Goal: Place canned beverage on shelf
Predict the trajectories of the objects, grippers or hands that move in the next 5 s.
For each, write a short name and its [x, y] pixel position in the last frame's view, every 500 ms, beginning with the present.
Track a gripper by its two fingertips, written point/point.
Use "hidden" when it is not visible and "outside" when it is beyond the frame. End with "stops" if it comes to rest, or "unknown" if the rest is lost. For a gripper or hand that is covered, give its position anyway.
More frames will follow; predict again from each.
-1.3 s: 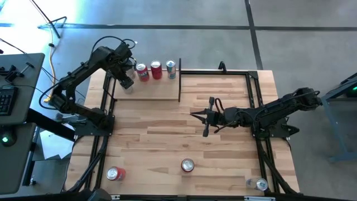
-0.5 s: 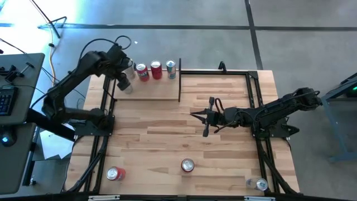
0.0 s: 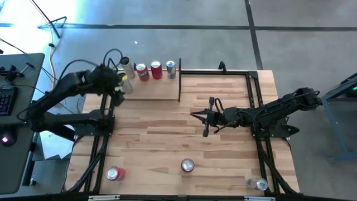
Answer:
red soda can with white lettering: [116, 174] [116, 174] [116, 174] [116, 174] [116, 174] [116, 174] [116, 174] [123, 165] [135, 131] [141, 98] [142, 87]
robot's left gripper: [120, 85]/[125, 92] [136, 103]/[136, 104] [126, 124]/[126, 124] [113, 149]/[113, 150] [108, 163]/[114, 171] [107, 169]/[114, 179] [107, 167]/[113, 177] [117, 153]/[120, 163] [129, 123]/[130, 132] [136, 95]/[137, 104] [138, 79]/[140, 87]

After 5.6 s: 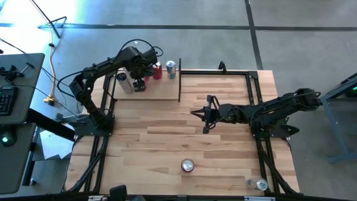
robot's left gripper: [137, 76]/[138, 84] [137, 76]/[139, 85] [138, 77]/[140, 85] [133, 71]/[135, 82] [135, 71]/[139, 81] [138, 71]/[140, 77] [133, 69]/[133, 69] [135, 72]/[135, 72] [134, 74]/[134, 74] [133, 72]/[133, 72] [148, 79]/[148, 79]

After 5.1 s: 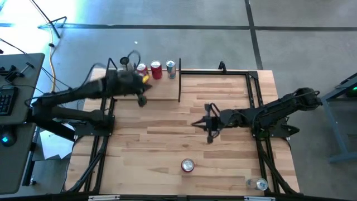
dark red soda can: [187, 165] [187, 165] [187, 165] [186, 165] [185, 164] [178, 148] [162, 114] [158, 98] [156, 87] [156, 84] [156, 84]
robot's left gripper: [152, 85]/[152, 85] [156, 108]/[156, 108] [156, 113]/[156, 113] [156, 114]/[156, 114] [156, 114]/[156, 114] [156, 110]/[156, 110] [147, 104]/[147, 104] [137, 99]/[137, 99] stops
robot's right gripper: [191, 124]/[191, 124] [193, 150]/[192, 142] [186, 174]/[183, 160] [187, 172]/[184, 157] [186, 171]/[183, 158] [175, 152]/[176, 140] [158, 115]/[162, 103] [151, 92]/[155, 82] [150, 87]/[154, 78] [151, 86]/[155, 76] [151, 86]/[155, 75]

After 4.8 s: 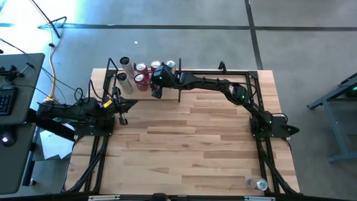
robot's right gripper: [151, 86]/[155, 75] [151, 84]/[156, 73] [150, 84]/[154, 73] [156, 89]/[159, 79] [177, 115]/[177, 115] [208, 156]/[208, 156] [244, 171]/[244, 171] [260, 186]/[266, 184] [259, 186]/[266, 185] [266, 184]/[267, 184] [258, 187]/[265, 187]

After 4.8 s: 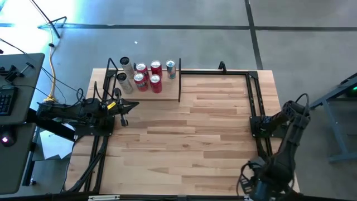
slim silver and blue can: hidden hidden hidden hidden hidden [230, 158] [230, 156] [229, 163] [218, 166] [213, 167] [209, 173]
robot's right gripper: [260, 186]/[263, 186] [253, 190]/[267, 188] [256, 188]/[269, 185] [254, 188]/[267, 186] [248, 186]/[260, 182] [234, 166]/[241, 158] [232, 169]/[238, 164] [223, 170]/[231, 166] [212, 174]/[219, 171] [207, 174]/[214, 171] [205, 174]/[215, 171]

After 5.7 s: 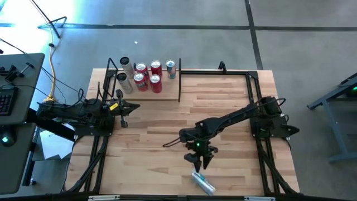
slim silver and blue can: [204, 183] [199, 186] [195, 187] [193, 180] [197, 169] [202, 150] [206, 135] [192, 131] [180, 128] [177, 128] [175, 127]
robot's left gripper: [140, 105]/[140, 105] [143, 114]/[143, 114] [146, 114]/[146, 114] [147, 115]/[147, 115] [149, 116]/[149, 116] [155, 120]/[155, 120] [166, 120]/[166, 120] [167, 122]/[167, 122] [166, 124]/[166, 124] [167, 127]/[167, 127] [168, 129]/[168, 129]
robot's right gripper: [198, 173]/[205, 170] [202, 190]/[202, 189] [190, 177]/[190, 177] [194, 173]/[194, 173] [192, 173]/[192, 173] [201, 149]/[201, 149] [217, 134]/[217, 134] [205, 141]/[205, 141] [188, 134]/[188, 124] [179, 133]/[175, 124] [174, 136]/[168, 127]

